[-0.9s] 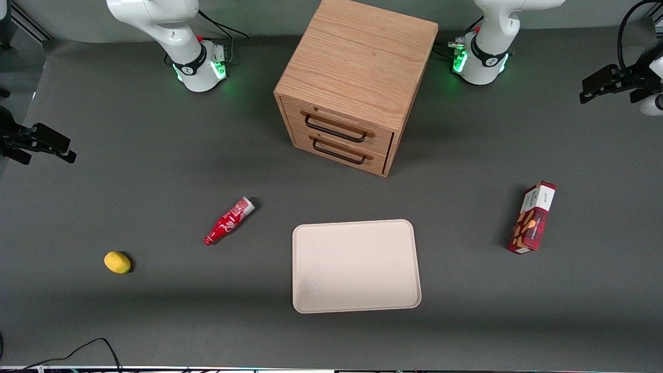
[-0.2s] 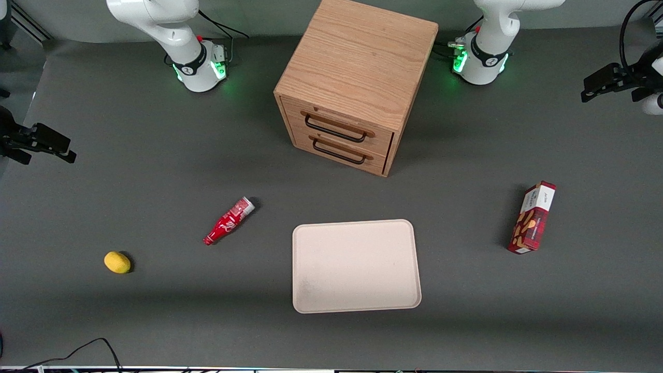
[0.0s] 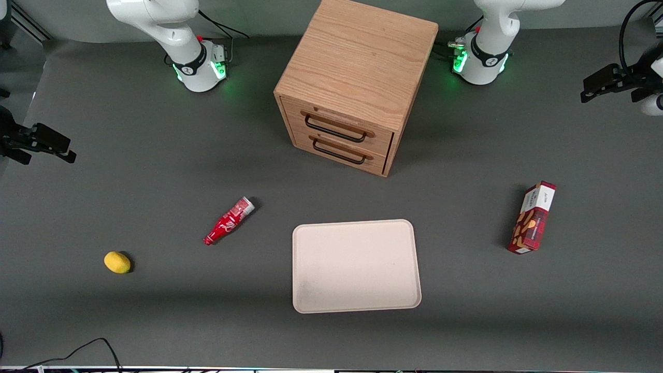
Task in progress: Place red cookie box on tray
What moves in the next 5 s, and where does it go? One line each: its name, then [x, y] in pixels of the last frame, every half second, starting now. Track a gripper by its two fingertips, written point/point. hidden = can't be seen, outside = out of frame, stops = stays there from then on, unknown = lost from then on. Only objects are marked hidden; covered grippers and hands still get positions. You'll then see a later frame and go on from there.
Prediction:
red cookie box: [531, 218] [531, 218] [531, 218] [531, 218] [531, 218] [531, 218] [530, 219] [540, 218] [554, 204] [521, 203] [454, 234]
gripper: [584, 98]/[631, 97] [594, 97]/[642, 96] [613, 140]/[658, 146] [551, 201]/[582, 212] [534, 205]/[563, 215] [523, 207]/[545, 214] [528, 210]/[538, 213] [541, 212]/[552, 216] [583, 189]/[596, 193] [505, 186]/[519, 187] [438, 227]/[451, 226]

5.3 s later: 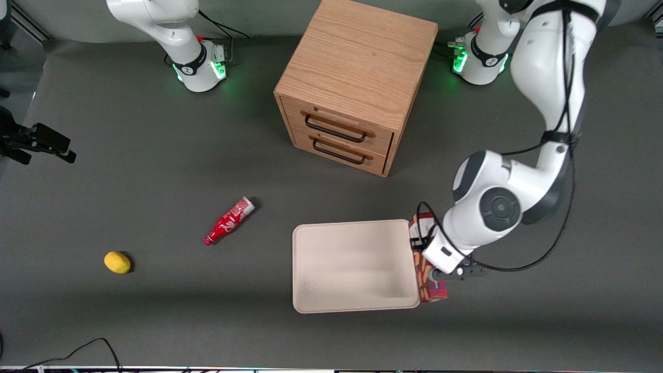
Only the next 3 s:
red cookie box: [429, 258] [409, 260] [404, 257] stops
gripper: [420, 249]/[431, 248] [402, 253]/[413, 252] [397, 250]/[407, 250] [392, 253]/[422, 251] [436, 242]/[472, 236] [556, 188]/[601, 183] [594, 113]/[640, 111]

